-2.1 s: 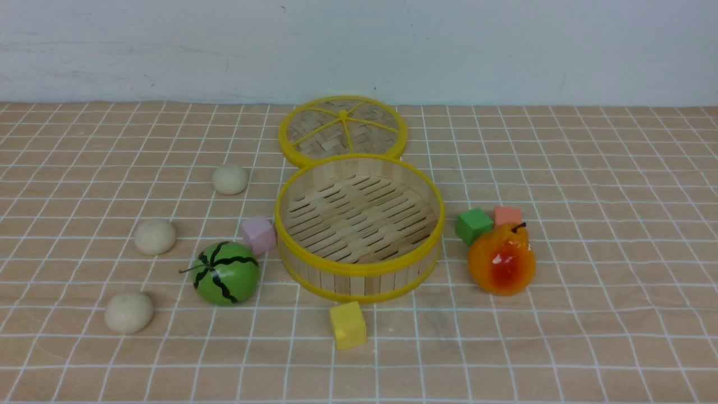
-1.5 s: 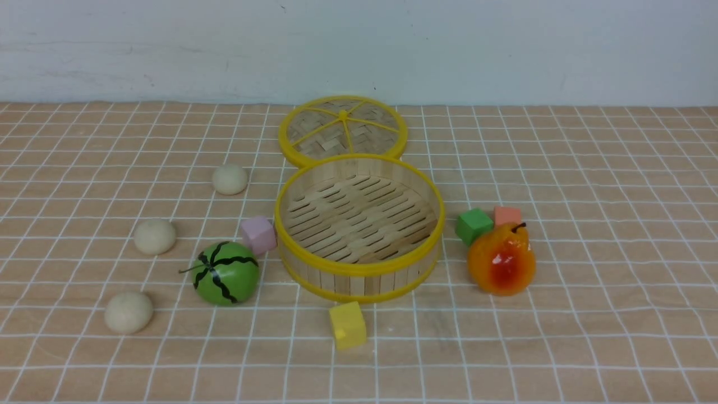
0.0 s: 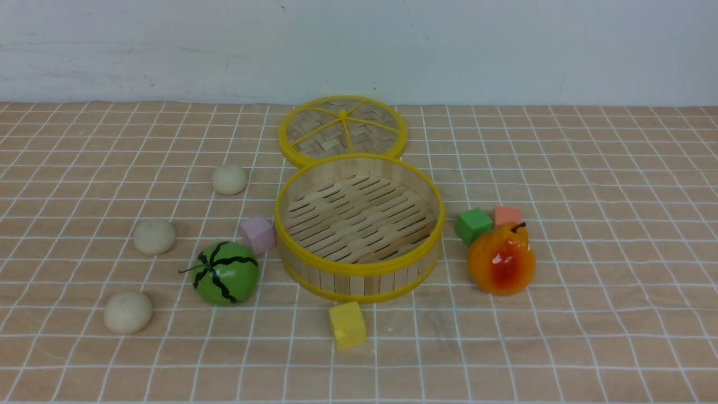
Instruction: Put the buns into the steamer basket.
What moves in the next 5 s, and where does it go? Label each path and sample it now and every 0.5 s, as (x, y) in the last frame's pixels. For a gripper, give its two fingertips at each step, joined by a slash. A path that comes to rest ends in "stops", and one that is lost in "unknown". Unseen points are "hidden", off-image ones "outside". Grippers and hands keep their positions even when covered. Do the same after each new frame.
white bun: (129, 312) (129, 312) (129, 312) (129, 312) (118, 287) (252, 232) (359, 200) (359, 228) stops
robot's left gripper: outside (48, 220)/(57, 212) (116, 275)/(143, 264) (120, 291)/(148, 281) (126, 263)/(126, 263) (234, 100)/(234, 100) (367, 182)/(368, 182) (341, 198)/(375, 187) (146, 168)/(187, 160) (146, 210)/(177, 200) (162, 226)/(168, 224)

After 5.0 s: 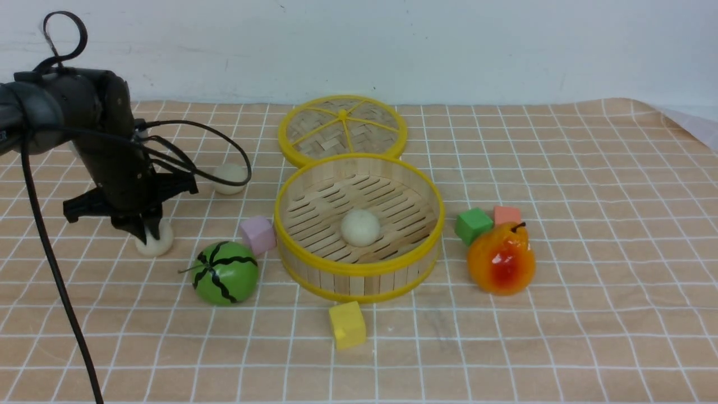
white bun: (154, 237) (221, 156) (361, 180) (392, 209) stops
white bun: (229, 178) (229, 178) hidden hidden (229, 178) (229, 178) (229, 178) (229, 183) (270, 137) (325, 208) (329, 208)
robot's left gripper: (162, 226)/(168, 224) (235, 138)/(236, 138) (408, 168)/(409, 168) (397, 199)/(415, 197) (334, 129)/(373, 131) (175, 104)/(212, 101) (219, 141)/(242, 133) (227, 172)/(247, 164) (277, 114)/(278, 114) (330, 191)/(336, 191) (307, 166)/(348, 163)

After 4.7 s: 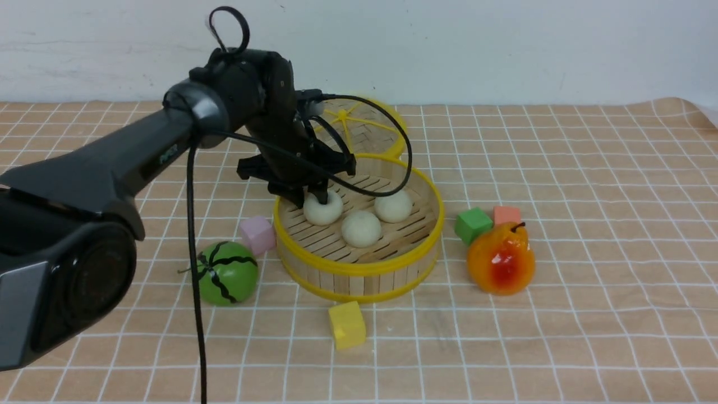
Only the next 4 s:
robot's left gripper: (317, 192)/(336, 189) (285, 128)/(331, 124) (156, 74)/(191, 70) outside outside outside outside outside outside

